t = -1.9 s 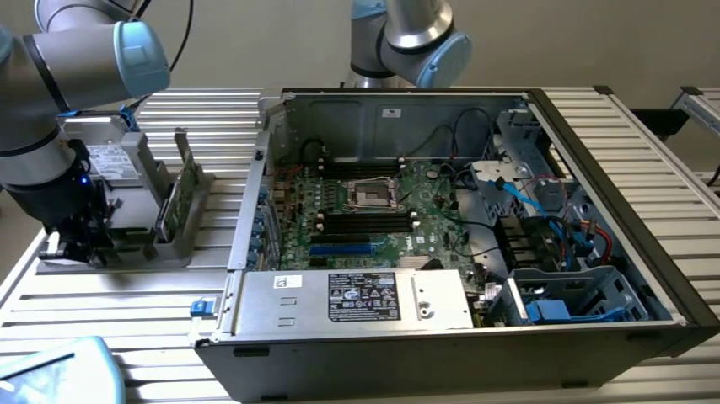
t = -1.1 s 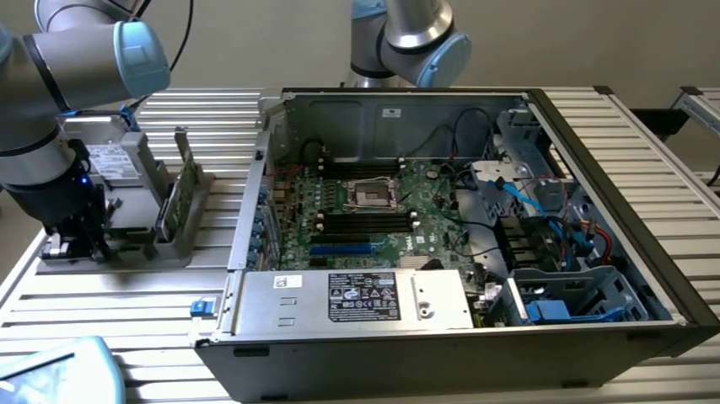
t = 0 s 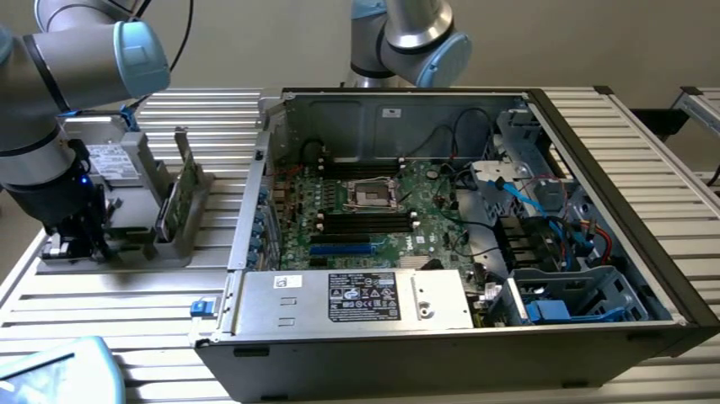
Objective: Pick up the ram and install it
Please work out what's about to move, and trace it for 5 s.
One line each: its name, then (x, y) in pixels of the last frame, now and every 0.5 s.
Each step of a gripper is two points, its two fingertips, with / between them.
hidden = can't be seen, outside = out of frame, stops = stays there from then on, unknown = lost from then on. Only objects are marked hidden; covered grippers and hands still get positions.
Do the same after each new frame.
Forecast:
green RAM stick: (96, 251) (96, 251) (96, 251) (96, 251) (95, 250) (94, 248) (92, 245) (90, 242) (88, 240) (86, 237) (84, 233)
black gripper: (100, 257)/(101, 252) (100, 257)/(101, 252) (100, 257)/(101, 252) (100, 257)/(101, 252) (100, 256)/(101, 251) (99, 253)/(100, 249) (96, 250)/(98, 246) (95, 248)/(96, 243) (93, 245)/(94, 241) (92, 242)/(93, 238) (90, 238)/(91, 234)

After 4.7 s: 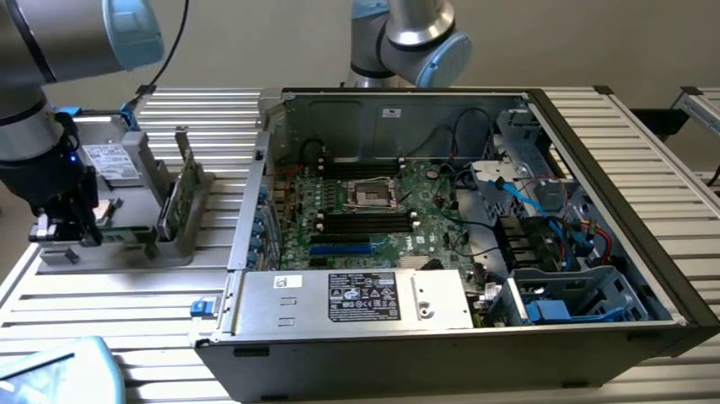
green RAM stick: (85, 236) (84, 231) (82, 226) (80, 221) (79, 214) (81, 206) (83, 196) (89, 185) (97, 173) (107, 164) (118, 156)
black gripper: (91, 241)/(92, 237) (89, 236)/(90, 232) (87, 231)/(88, 227) (86, 226)/(87, 222) (85, 220)/(86, 215) (87, 211)/(88, 207) (89, 202)/(91, 197) (95, 191)/(97, 186) (104, 180)/(106, 175) (114, 171)/(116, 166) (126, 163)/(128, 158)

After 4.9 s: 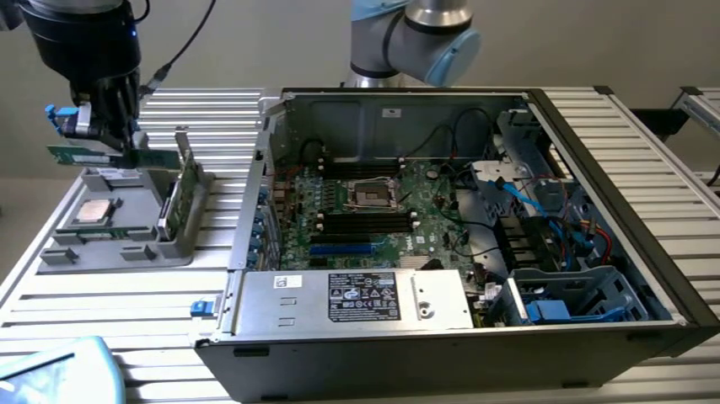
green RAM stick: (115, 157) (132, 153) (148, 148) (169, 147) (190, 146) (209, 145) (224, 144) (237, 144) (253, 144) (270, 144) (288, 144)
black gripper: (123, 164)/(125, 159) (140, 159)/(142, 154) (158, 154)/(159, 149) (178, 153)/(179, 148) (198, 152)/(200, 147) (217, 151)/(218, 146) (232, 150)/(233, 146) (246, 150)/(247, 146) (261, 150)/(262, 146) (278, 150)/(278, 145) (296, 149)/(296, 145)

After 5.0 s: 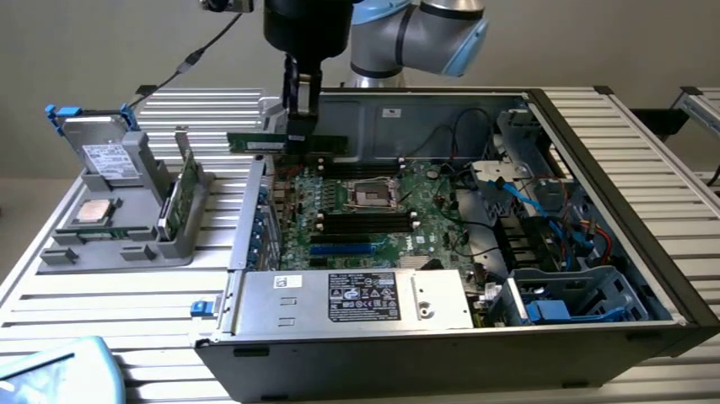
green RAM stick: (288, 144) (307, 143) (325, 143) (344, 143) (362, 143) (365, 145) (368, 147) (371, 149) stops
black gripper: (296, 149)/(296, 145) (314, 149)/(314, 144) (333, 148)/(333, 144) (352, 148)/(352, 143) (370, 147)/(370, 143) (373, 149)/(373, 145) (376, 151)/(376, 147) (379, 153)/(379, 149) stops

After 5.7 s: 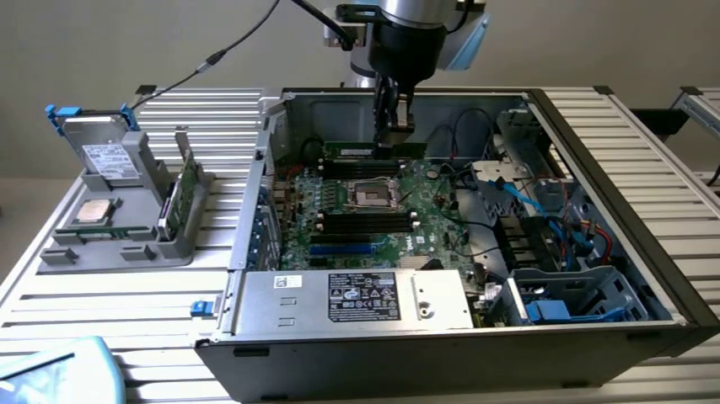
green RAM stick: (375, 150) (375, 150) (375, 151) (373, 157) (371, 164) (370, 170) (370, 175) (371, 180) (371, 184) (371, 189) (371, 194)
black gripper: (382, 155)/(382, 150) (382, 155)/(382, 150) (382, 156)/(382, 151) (380, 161)/(380, 157) (379, 168)/(379, 164) (378, 175)/(378, 170) (378, 180)/(378, 175) (378, 184)/(378, 180) (378, 189)/(378, 184) (378, 193)/(378, 189) (379, 198)/(379, 194)

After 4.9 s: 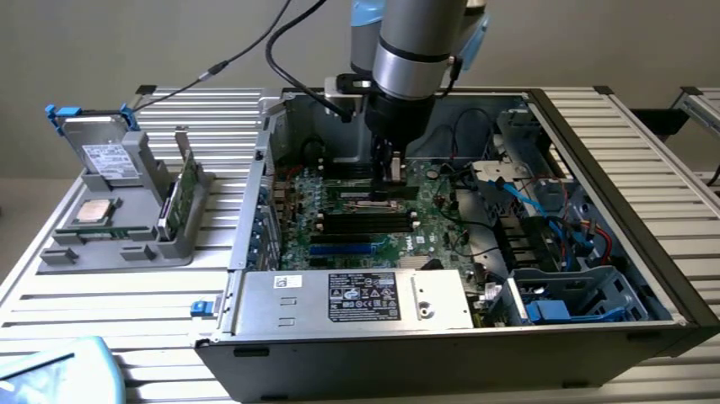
green RAM stick: (371, 193) (371, 199) (371, 203) (370, 208) (368, 211) stops
black gripper: (379, 198)/(379, 193) (379, 202)/(379, 198) (378, 207)/(378, 202) (377, 211)/(377, 206) (374, 214)/(374, 210) stops

